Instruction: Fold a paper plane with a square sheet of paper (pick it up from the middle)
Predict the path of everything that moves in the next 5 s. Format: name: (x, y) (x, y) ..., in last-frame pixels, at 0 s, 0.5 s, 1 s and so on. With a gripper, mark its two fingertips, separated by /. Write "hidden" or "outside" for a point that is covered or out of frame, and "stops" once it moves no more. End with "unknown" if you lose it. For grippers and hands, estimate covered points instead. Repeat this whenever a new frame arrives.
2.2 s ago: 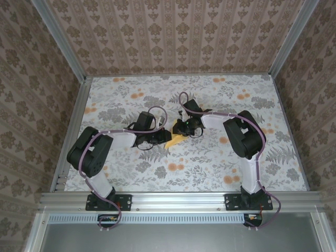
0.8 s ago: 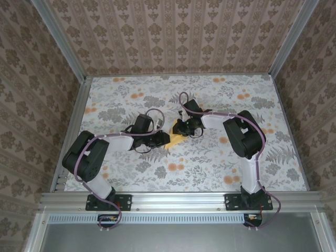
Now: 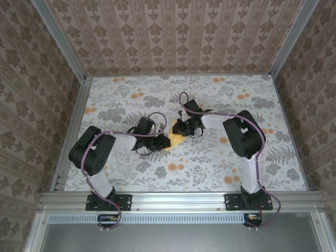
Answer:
robot's right gripper: (173, 133)/(175, 134) (173, 134)/(175, 134) (173, 134)/(175, 134) (173, 134)/(174, 134) (172, 133)/(174, 134) (171, 138)/(171, 138) (172, 136)/(173, 136) (180, 124)/(181, 125) (188, 115)/(189, 115) (173, 129)/(174, 129) (176, 131)/(177, 131)

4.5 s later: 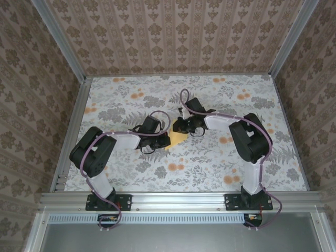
yellow folded paper: (178, 132) (178, 132) (178, 132) (177, 132) (176, 133) (175, 133) (172, 126) (168, 119) (166, 115) (166, 114) (159, 114)
robot's left gripper: (169, 143)/(169, 143) (169, 143)/(169, 143) (169, 143)/(169, 143) (163, 133)/(170, 131) (150, 134)/(160, 130) (146, 133)/(157, 127) (146, 134)/(157, 126) (153, 125)/(161, 117) (158, 118)/(161, 112) (159, 115)/(160, 113) (158, 116)/(158, 115)
robot's right gripper: (173, 130)/(174, 130) (177, 131)/(177, 131) (188, 116)/(189, 116) (185, 121)/(190, 124) (177, 129)/(182, 132) (175, 128)/(179, 130) (173, 125)/(173, 125) (168, 111)/(168, 112) (167, 107)/(168, 107) (167, 107)/(167, 107) (177, 104)/(182, 109)

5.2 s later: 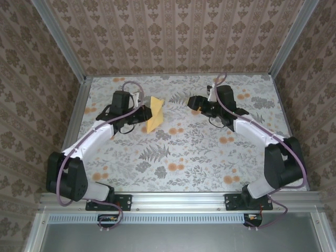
yellow folded paper: (155, 114) (153, 121) (153, 128) (153, 127) (153, 125) (154, 125) (157, 125) (162, 126) (168, 127) stops
robot's left gripper: (151, 114)/(152, 113) (143, 120)/(144, 121) (153, 124)/(159, 127) (152, 116)/(166, 117) (118, 128)/(134, 121) (109, 138)/(123, 127) (110, 137)/(124, 127) (115, 137)/(128, 127) (133, 136)/(146, 129) (140, 137)/(152, 130) (145, 137)/(155, 131)
robot's right gripper: (187, 103)/(196, 107) (204, 111)/(215, 116) (209, 114)/(220, 120) (205, 116)/(217, 121) (163, 125)/(177, 125) (141, 137)/(154, 134) (147, 136)/(159, 133) (154, 138)/(165, 135) (167, 137)/(175, 137) (169, 132)/(174, 132) (173, 134)/(176, 134)

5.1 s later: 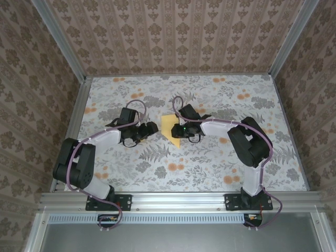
robot's left gripper: (147, 137)/(157, 131) (157, 135)/(165, 130) (163, 135)/(169, 131) (165, 133)/(169, 130) (168, 130)/(168, 130) (169, 130)/(169, 130) (169, 130)/(169, 130) (169, 128)/(169, 128) (168, 129)/(168, 129) (158, 127)/(163, 122) (156, 130)/(162, 125)
robot's right gripper: (173, 134)/(176, 134) (177, 134)/(179, 134) (177, 133)/(180, 134) (178, 133)/(180, 134) (177, 132)/(180, 133) (178, 134)/(186, 131) (172, 141)/(179, 135) (172, 138)/(177, 133) (172, 135)/(175, 133) (174, 132)/(174, 132) (176, 133)/(176, 133)

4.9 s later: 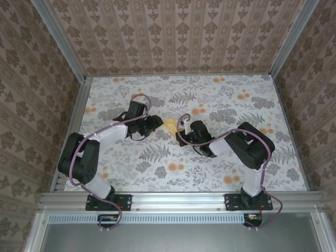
robot's left gripper: (155, 130)/(161, 124) (164, 128)/(168, 125) (167, 128)/(170, 127) (167, 129)/(169, 128) (167, 129)/(169, 128) (167, 129)/(169, 128) (164, 128)/(167, 127) (163, 127)/(167, 125) (168, 127)/(172, 125) stops
robot's right gripper: (176, 133)/(176, 133) (175, 135)/(175, 135) (175, 136)/(175, 136) (174, 136)/(175, 136) (174, 136)/(175, 136) (175, 138)/(176, 138) (176, 139)/(176, 139) (176, 139)/(176, 139) (176, 139)/(176, 139) (175, 139)/(176, 139) (175, 142)/(177, 142)

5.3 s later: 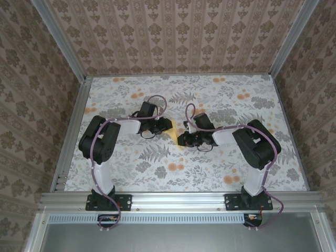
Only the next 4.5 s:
robot's left gripper: (168, 129)/(172, 127) (169, 126)/(173, 124) (170, 128)/(175, 127) (171, 132)/(175, 130) (171, 134)/(174, 133) stops

